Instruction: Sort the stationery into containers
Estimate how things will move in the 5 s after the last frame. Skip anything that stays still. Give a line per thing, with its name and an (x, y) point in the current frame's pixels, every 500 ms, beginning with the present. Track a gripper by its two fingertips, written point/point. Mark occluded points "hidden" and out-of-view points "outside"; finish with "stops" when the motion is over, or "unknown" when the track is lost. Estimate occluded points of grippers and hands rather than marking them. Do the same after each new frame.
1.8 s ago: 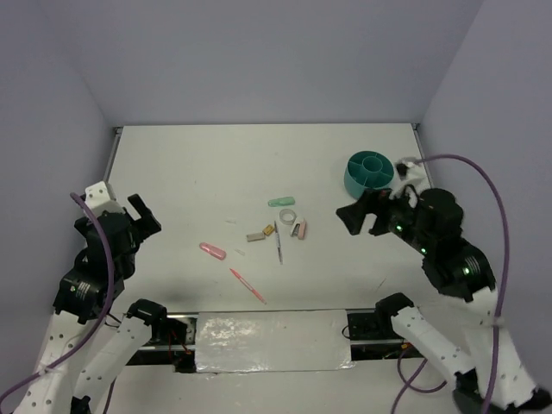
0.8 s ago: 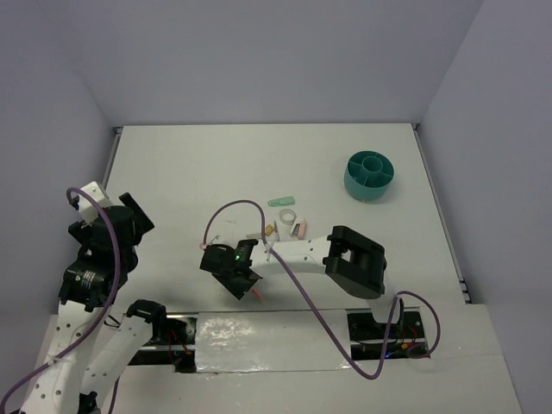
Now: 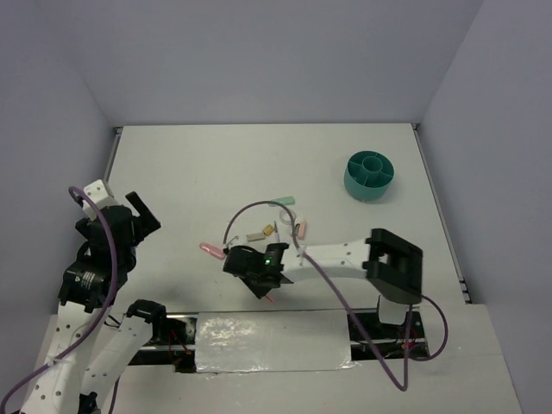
orange highlighter pen: (255, 285) (285, 254) (311, 251) (314, 252) (315, 253) (314, 254) (311, 256) (293, 258) (266, 272) (259, 266) (259, 261)
clear highlighter cap: (230, 222) (230, 222) (230, 222) (230, 222) (230, 222) (230, 222) hidden hidden (248, 215) (248, 223) (251, 226)
robot's left gripper: (116, 227)/(147, 211) (188, 230)/(212, 213) (218, 227)/(235, 209) (220, 229)/(234, 213) (219, 230)/(230, 215) (223, 225)/(227, 219) (227, 221)/(227, 221) (255, 187)/(255, 187) (248, 203)/(248, 203) (247, 215)/(247, 215) (248, 216)/(248, 216)
robot's right gripper: (260, 288)/(260, 288) (303, 249)/(303, 249) (313, 254)/(313, 254) (315, 256)/(315, 256) (315, 258)/(315, 258) (316, 258)/(316, 258) (313, 259)/(313, 259) (294, 259)/(294, 259) (266, 273)/(266, 273) (258, 270)/(258, 270) (259, 263)/(259, 263)

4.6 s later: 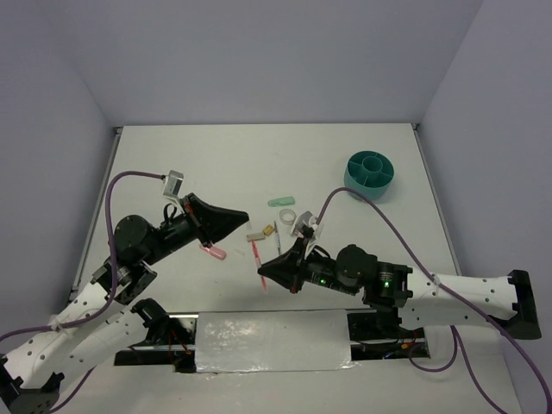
orange highlighter pen: (259, 265) (259, 261) (259, 260) (260, 260) (262, 258) (262, 256) (262, 251) (261, 247) (253, 237) stops
clear highlighter cap: (248, 224) (251, 226) (252, 227) (252, 227) (252, 227) (254, 227) (254, 225) (253, 221) (246, 211) stops
robot's left gripper: (247, 215)/(247, 215) (249, 216)/(249, 216) (250, 219)/(250, 219) (250, 218)/(250, 218) (250, 218)/(250, 218) (251, 218)/(251, 218) (253, 220)/(253, 220) (252, 217)/(252, 217) (247, 218)/(250, 224) (239, 201)/(245, 215) (245, 205)/(250, 214)
robot's right gripper: (259, 267)/(259, 267) (259, 263)/(259, 263) (260, 261)/(260, 261) (260, 262)/(260, 262) (262, 260)/(262, 260) (262, 258)/(262, 258) (262, 251)/(262, 251) (260, 245)/(260, 245) (253, 241)/(253, 241) (250, 241)/(250, 241) (249, 242)/(249, 242)

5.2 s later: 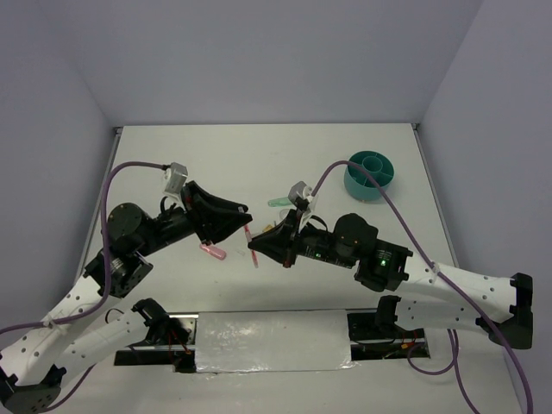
robot's left gripper: (247, 207)/(251, 215) (250, 212)/(251, 215) (252, 212)/(252, 214) (254, 213)/(255, 216) (251, 213)/(251, 216) (250, 215)/(251, 217) (253, 212)/(255, 220) (253, 219)/(253, 219) (252, 223)/(252, 223) (247, 207)/(254, 229) (243, 196)/(250, 213)
robot's right gripper: (249, 241)/(249, 241) (249, 240)/(249, 240) (249, 238)/(249, 238) (250, 239)/(250, 239) (250, 239)/(250, 239) (246, 242)/(246, 242) (245, 239)/(246, 239) (245, 240)/(247, 237) (236, 238)/(236, 237) stops

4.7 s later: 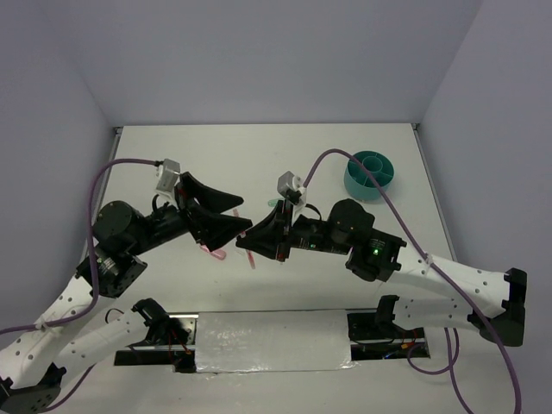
orange highlighter pen: (245, 239) (247, 239) (249, 232) (252, 224) (251, 217) (274, 194) (309, 163) (379, 134) (379, 140) (379, 144) (379, 151)
clear highlighter cap: (236, 214) hidden hidden hidden hidden hidden (311, 143) (386, 114) (387, 121) (386, 127) (386, 133)
robot's left gripper: (242, 199)/(251, 220) (245, 200)/(250, 210) (251, 207)/(251, 207) (251, 194)/(251, 194) (251, 188)/(251, 188) (240, 184)/(257, 197) (145, 178)/(165, 192) (168, 239)/(190, 254) (173, 243)/(193, 261) (169, 237)/(191, 256) (168, 230)/(193, 244)
robot's right gripper: (236, 240)/(236, 238) (236, 239)/(237, 237) (239, 234)/(240, 232) (241, 219)/(241, 217) (241, 213)/(241, 211) (240, 215)/(240, 213) (303, 160)/(305, 160) (381, 122)/(383, 123) (381, 132)/(383, 132) (379, 138)/(381, 138) (376, 147)/(379, 147)

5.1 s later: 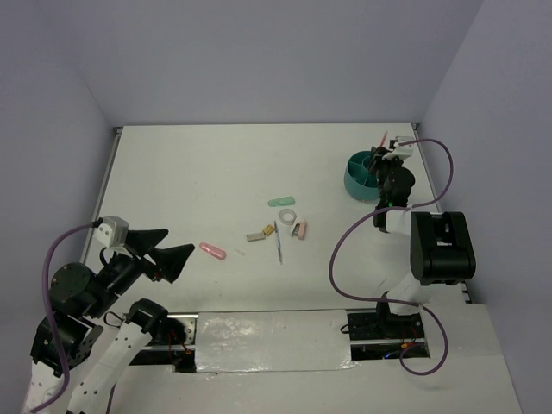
orange highlighter pen: (379, 152) (368, 157) stops
clear highlighter cap: (386, 135) (368, 147) stops
grey pen: (278, 242) (278, 242) (278, 242) (278, 242) (278, 242) (279, 242) (283, 231) (301, 217) (310, 226) (312, 230) (312, 231)
robot's left gripper: (168, 230)/(193, 244) (167, 229)/(192, 243) (147, 224)/(177, 219) (147, 223)/(176, 216) (143, 223)/(172, 217) (144, 223)/(173, 218) (153, 222)/(181, 214) (203, 237)/(226, 222) (227, 236)/(244, 222) (228, 246)/(243, 233) (229, 254)/(243, 241)
robot's right gripper: (374, 147)/(381, 147) (367, 146)/(387, 149) (283, 184)/(308, 181) (273, 238)/(289, 233) (272, 243)/(282, 239) (279, 240)/(280, 240) (284, 234)/(284, 234) (302, 214)/(302, 213) (310, 224)/(311, 223) stops

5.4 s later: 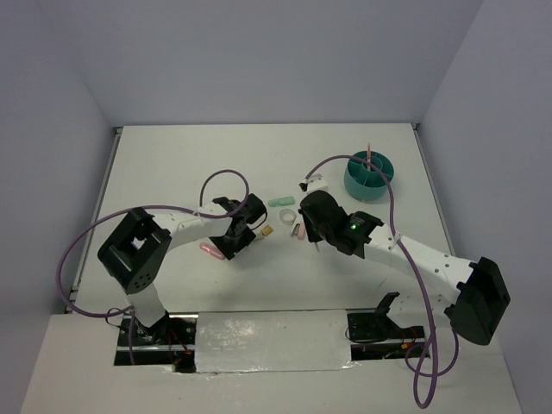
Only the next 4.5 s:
grey pen: (311, 231) (310, 231) (303, 233) (282, 239) (264, 245) (263, 245) (264, 245) stops
clear pen cap: (240, 252) (240, 252) (240, 252) hidden (252, 198) (256, 206) (257, 205) (258, 208) stops
robot's left gripper: (232, 256)/(245, 244) (232, 255)/(241, 247) (237, 251)/(237, 251) (250, 198)/(250, 198) (253, 197)/(253, 197) (254, 205)/(254, 205) (256, 204)/(256, 204) (258, 206)/(258, 206) stops
robot's right gripper: (310, 227)/(311, 226) (310, 227)/(310, 227) (308, 228)/(309, 228) (281, 242)/(282, 241) (262, 244)/(262, 244) (263, 244)/(263, 244) (263, 244)/(263, 244) (264, 243)/(264, 243) (264, 241)/(264, 241) (264, 235)/(264, 234)

